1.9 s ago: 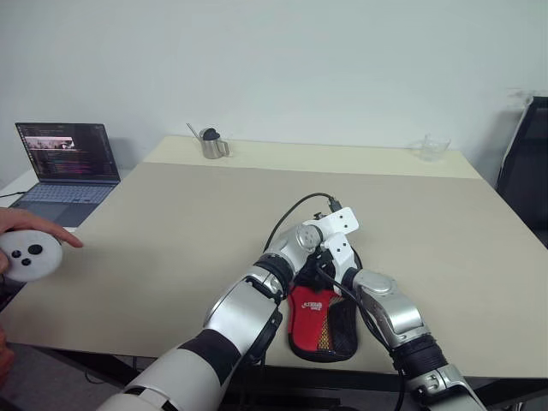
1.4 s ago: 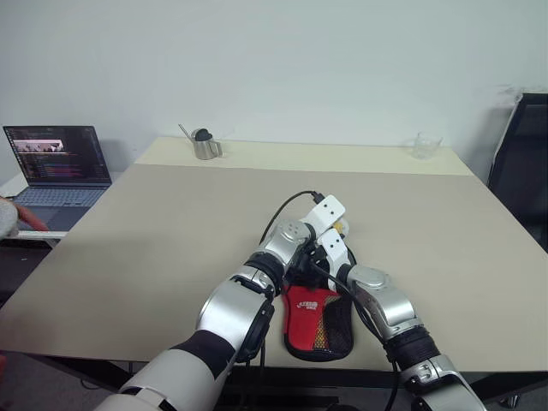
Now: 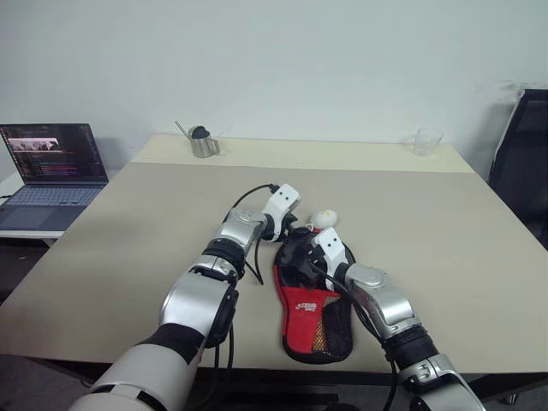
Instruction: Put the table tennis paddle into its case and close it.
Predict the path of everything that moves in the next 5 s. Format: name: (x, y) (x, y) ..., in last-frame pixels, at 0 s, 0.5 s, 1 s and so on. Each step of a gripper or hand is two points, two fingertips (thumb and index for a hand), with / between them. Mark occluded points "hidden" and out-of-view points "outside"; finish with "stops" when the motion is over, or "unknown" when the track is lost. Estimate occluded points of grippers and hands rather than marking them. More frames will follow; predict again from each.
white plush zipper charm: (324, 219) (328, 218) (328, 218) (328, 218) (328, 218) (328, 218) (325, 217) (320, 217) (337, 213) (357, 215) (377, 223)
left gripper: (299, 218)/(307, 231) (254, 212)/(265, 224) (280, 219)/(292, 234) (324, 247)/(331, 253) (341, 258)/(346, 261) (342, 259)/(346, 261) (338, 260)/(342, 263) (333, 262)/(337, 265) (335, 261)/(339, 265) (337, 261)/(341, 265) (341, 263)/(345, 266)
right gripper: (295, 264)/(290, 270) (310, 265)/(303, 271) (335, 211)/(322, 236) (343, 187)/(329, 215) (344, 171)/(323, 189) (332, 199)/(318, 207) (325, 209)/(315, 215) (319, 213)/(313, 218) (335, 210)/(329, 214) (356, 211)/(350, 216) (378, 219)/(371, 223)
human hand: outside outside outside outside outside (0, 197)/(63, 218) (5, 190)/(69, 219) (10, 182)/(76, 220) (21, 190)/(93, 230) (16, 212)/(94, 256) (2, 273)/(51, 308)

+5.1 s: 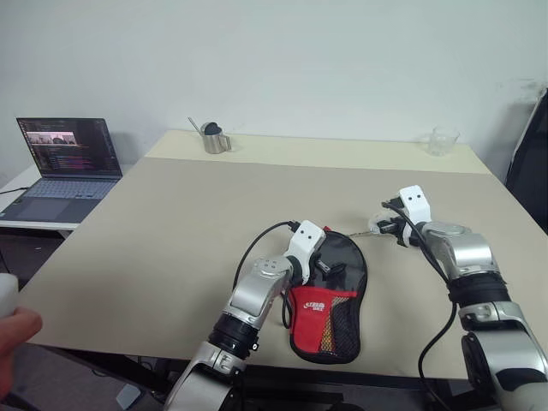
white plush zipper charm: (381, 224) (380, 241) (383, 251) (385, 262) (386, 276) (385, 297) (385, 316) (378, 341) (379, 355) (373, 344) (353, 390)
right gripper: (383, 220)/(376, 224) (383, 236)/(376, 243) (387, 245)/(379, 252) (391, 255)/(384, 266) (393, 269)/(386, 281) (394, 289)/(388, 304) (394, 308)/(388, 323) (387, 332)/(383, 350) (388, 342)/(384, 364) (375, 328)/(376, 359) (365, 323)/(374, 369)
human hand: (0, 287)/(40, 319) (0, 328)/(20, 356) outside outside outside outside outside outside outside outside outside

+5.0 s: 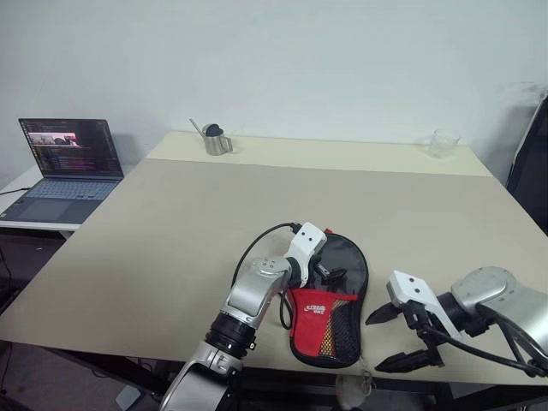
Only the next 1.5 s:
left gripper: (342, 268)/(347, 271) (324, 262)/(330, 265) (213, 244)/(230, 267) (178, 253)/(194, 286)
right gripper: (365, 323)/(374, 369) (363, 255)/(366, 295) (393, 223)/(393, 255) (420, 215)/(420, 244)

